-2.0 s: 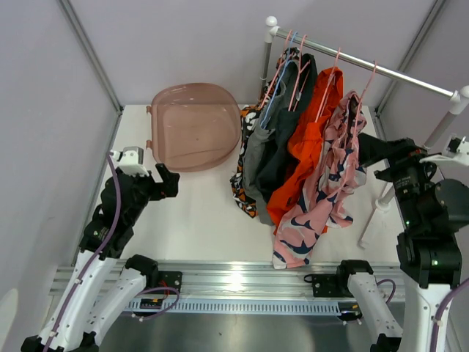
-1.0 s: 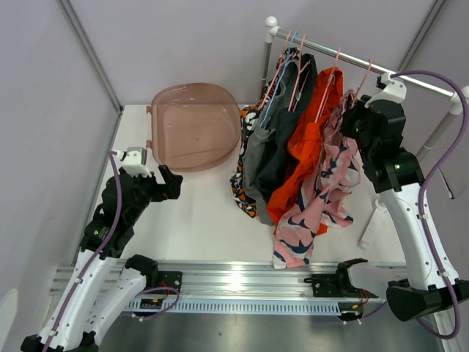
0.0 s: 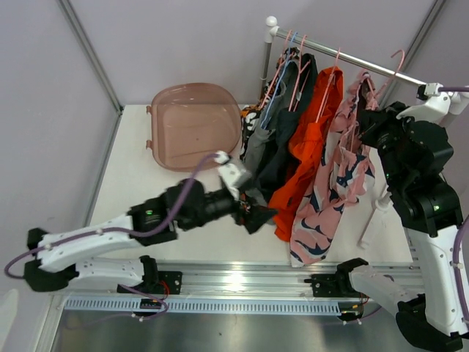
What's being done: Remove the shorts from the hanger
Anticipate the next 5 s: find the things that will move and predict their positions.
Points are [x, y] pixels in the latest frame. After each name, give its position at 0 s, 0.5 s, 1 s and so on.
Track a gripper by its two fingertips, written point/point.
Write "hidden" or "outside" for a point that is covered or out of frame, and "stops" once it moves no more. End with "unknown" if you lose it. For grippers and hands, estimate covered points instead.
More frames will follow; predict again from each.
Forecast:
pink patterned shorts: [336, 173] [331, 188] [326, 196] [320, 204] [314, 193] [316, 201] [319, 209] [300, 245] [277, 248] [221, 219] [166, 143]
orange shorts: [307, 159] [307, 159] [307, 158] [307, 158] [306, 158] [306, 159] [306, 160] [305, 165] [304, 164] stops
pink wire hanger: [370, 103] [359, 124] [355, 128] [352, 132] [357, 131] [371, 151] [394, 154] [406, 120] [403, 127] [404, 130] [407, 126]
robot's left gripper: [258, 184]/[277, 209] [318, 199]/[338, 230] [345, 216]/[345, 216] [308, 242]/[308, 242] [294, 254]/[294, 254] [314, 180]/[314, 180] [294, 212]/[294, 212] [264, 242]/[264, 242] [236, 235]/[236, 235] [207, 174]/[207, 174] [152, 68]/[152, 68]
robot's right gripper: [364, 111]/[364, 111] [355, 129]/[355, 129] [360, 127]/[360, 127] [354, 128]/[354, 128] [359, 121]/[359, 121] [365, 159]/[365, 159] [395, 144]/[395, 144] [402, 114]/[402, 114] [400, 124]/[400, 124] [377, 131]/[404, 149] [379, 139]/[406, 157]

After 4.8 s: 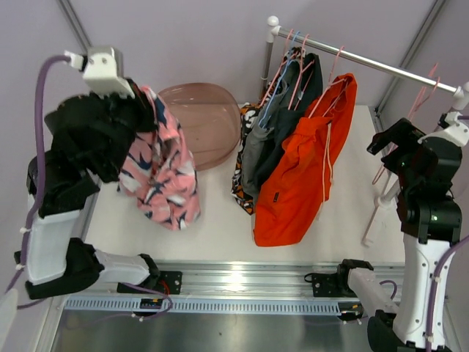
pink patterned shorts: [158, 160] [187, 105] [193, 110] [197, 118] stops
orange shorts: [302, 167] [302, 167] [302, 167] [302, 167] [302, 167] [302, 166] [314, 161] [320, 164] [326, 163] [321, 175] [327, 177]
pink wire hanger: [409, 121] [403, 138] [403, 131] [405, 131] stops
pink wire hanger: [326, 92] [326, 92] [326, 92] [326, 92] [326, 92] [326, 90] [337, 89] [346, 94] [357, 99] [356, 111] [353, 122]
robot's left gripper: [156, 93]/[156, 93] [171, 29]/[171, 29] [163, 44]/[191, 37] [185, 111]/[215, 112] [163, 161]/[191, 163] [157, 170]/[184, 172] [216, 158]/[234, 175] [296, 182]/[307, 206] [319, 187]/[319, 188] [299, 214]/[299, 214] [290, 230]/[290, 230]
robot's right gripper: [378, 136]/[406, 154] [368, 152]/[394, 168] [367, 161]/[392, 177] [360, 120]/[382, 133] [307, 95]/[328, 105] [317, 97]/[318, 97] [327, 97]/[327, 97] [334, 102]/[334, 102] [345, 107]/[345, 107] [351, 109]/[351, 109] [352, 111]/[352, 111]

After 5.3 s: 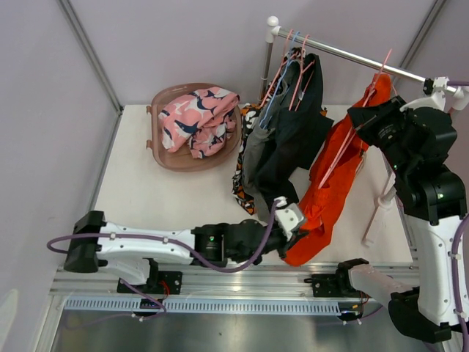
orange shorts: [333, 175] [321, 173] [292, 196] [259, 228] [248, 235] [225, 211] [154, 142] [136, 97] [195, 107] [195, 122] [192, 122]
pink wire hanger: [407, 132] [407, 133] [406, 133] [405, 133] [398, 131] [388, 126] [397, 127] [392, 120] [397, 121] [392, 124] [392, 121]
pink wire hanger: [352, 126] [355, 136] [363, 139] [375, 108] [372, 110] [368, 121] [368, 115] [364, 117] [371, 115] stops
robot's left gripper: [308, 229]/[308, 229] [303, 149]/[303, 149] [288, 165]/[288, 165] [236, 186]/[236, 186] [219, 193]/[219, 193] [201, 169]/[201, 169] [107, 31]/[107, 31] outside [180, 52]/[203, 45] [159, 91]/[185, 83] [161, 167]/[187, 166]
robot's right gripper: [353, 109]/[353, 109] [339, 131]/[339, 131] [370, 127]/[370, 127] [369, 94]/[369, 94] [363, 104]/[363, 104] [352, 108]/[366, 129] [358, 123]/[377, 138] [330, 153]/[346, 164] [324, 159]/[339, 169] [333, 132]/[345, 137] [296, 80]/[312, 90]

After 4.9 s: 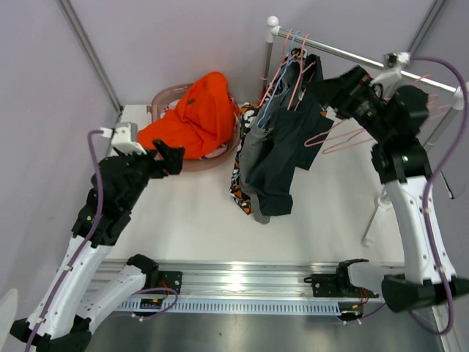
dark navy shorts: [291, 137] [292, 136] [293, 136] [295, 134] [301, 130] [298, 143] [300, 160] [302, 176] [301, 169] [285, 181] [258, 231]
grey shorts: [268, 141] [270, 139] [270, 139] [270, 139] [271, 139] [274, 137] [274, 137] [274, 137] [275, 132] [274, 122] [273, 138]
pink wire hanger: [392, 123] [392, 117] [390, 115] [387, 121] [392, 125] [386, 126] [388, 125] [393, 125] [396, 127] [401, 130] [392, 130]
pink wire hanger: [300, 75] [303, 72] [305, 71] [310, 70] [318, 73] [323, 83] [324, 96] [325, 109] [331, 117] [349, 127] [344, 99]
robot's left gripper: [158, 150]/[184, 148] [151, 185]/[178, 185] [150, 187]/[178, 187] [161, 178]/[188, 182] [254, 166]/[270, 188] [287, 170]/[301, 193] [295, 190]/[295, 190] [278, 228]/[278, 228] [288, 174]/[288, 174] [276, 158]/[276, 158] [230, 188]/[230, 188]
robot's right gripper: [307, 83]/[322, 92] [288, 80]/[304, 89] [287, 89]/[289, 91] [297, 89]/[297, 89] [292, 95]/[292, 95] [304, 105]/[304, 105] [311, 106]/[311, 106] [317, 106]/[317, 106] [315, 120]/[315, 120] [330, 128]/[330, 128] [336, 94]/[336, 94]

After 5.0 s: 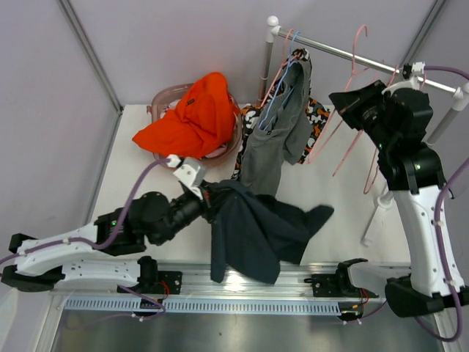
dark navy shorts: [260, 231] [239, 235] [226, 212] [138, 114] [178, 98] [192, 121] [188, 131] stops
grey shorts: [273, 138] [273, 139] [272, 141] [273, 142] [273, 142] [273, 142] [273, 142] [273, 142] [276, 140] [284, 136] [304, 132]
orange camouflage shorts: [272, 132] [272, 132] [272, 132] [272, 132] [272, 132] [272, 132] [272, 132] [272, 132] [272, 129] [275, 126] [280, 120]
pink wire hanger: [392, 131] [390, 128] [390, 128] [392, 122] [396, 124] [402, 128] stops
pink wire hanger: [369, 121] [366, 121] [368, 121] [370, 121] [370, 120] [374, 121] [377, 123] [382, 123] stops
pink wire hanger: [344, 99] [344, 99] [341, 112] [345, 111] [343, 111] [347, 105] [343, 111] [352, 111] [355, 110] [356, 110] [351, 111]
blue wire hanger: [280, 84] [279, 84] [278, 84] [278, 84] [278, 84] [278, 84] [278, 84] [278, 84] [277, 87] [286, 91] [306, 91]
robot's left gripper: [234, 188]/[234, 188] [212, 191]/[212, 191] [193, 160]/[193, 160] [114, 22]/[114, 22] [204, 40]/[204, 40] [176, 101]/[201, 97] [149, 136]/[176, 132] [151, 176]/[178, 173] [152, 176]/[179, 174] [164, 169]/[191, 171] [239, 148]/[261, 165]
robot's right gripper: [334, 96]/[334, 96] [335, 97]/[335, 97] [328, 106]/[336, 124] [334, 119]/[346, 133] [322, 150]/[335, 162] [316, 140]/[329, 150] [279, 93]/[293, 100] [261, 94]/[277, 103] [266, 96]/[266, 96] [276, 99]/[276, 99] [290, 97]/[290, 97]

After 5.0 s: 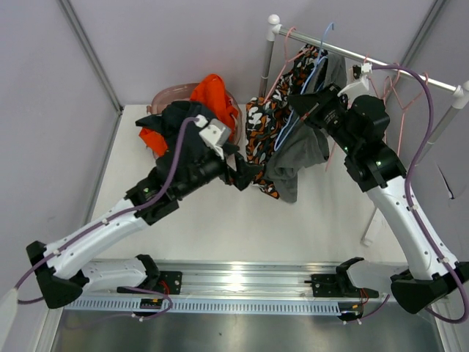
grey shorts: [305, 132] [305, 135] [295, 153] [292, 162] [292, 165] [290, 169] [277, 179] [240, 151] [202, 122] [156, 102] [165, 100]
orange camouflage shorts: [281, 120] [282, 120] [285, 119] [286, 119] [286, 119] [284, 121] [273, 133] [269, 139] [264, 144] stops
pink wire hanger: [400, 128] [388, 127] [393, 126] [392, 126] [392, 125] [390, 125] [392, 125] [396, 125] [399, 126] [403, 128] [408, 129]
pink wire hanger: [383, 123] [373, 123] [373, 121] [373, 121] [375, 121] [372, 121] [370, 119] [373, 120] [375, 120] [379, 121] [381, 121]
blue wire hanger: [306, 91] [310, 89] [309, 85] [317, 88] [312, 92] [313, 98] [316, 104] [314, 112] [313, 120] [312, 121] [317, 119]
robot's left gripper: [239, 148]/[262, 165] [261, 161]/[280, 181] [286, 134]/[309, 151] [299, 114]/[321, 127] [290, 143]/[310, 153] [298, 163]/[301, 165] [286, 184]/[286, 184] [275, 175]/[275, 175] [203, 79]/[203, 79] [112, 12]/[112, 12] [165, 33]/[165, 33]
robot's right gripper: [290, 97]/[290, 97] [294, 98]/[294, 98] [288, 99]/[288, 99] [302, 101]/[302, 101] [293, 108]/[293, 108] [297, 114]/[297, 114] [300, 117]/[300, 117] [292, 124]/[292, 124] [296, 127]/[296, 127] [295, 128]/[295, 128] [302, 126]/[302, 126]

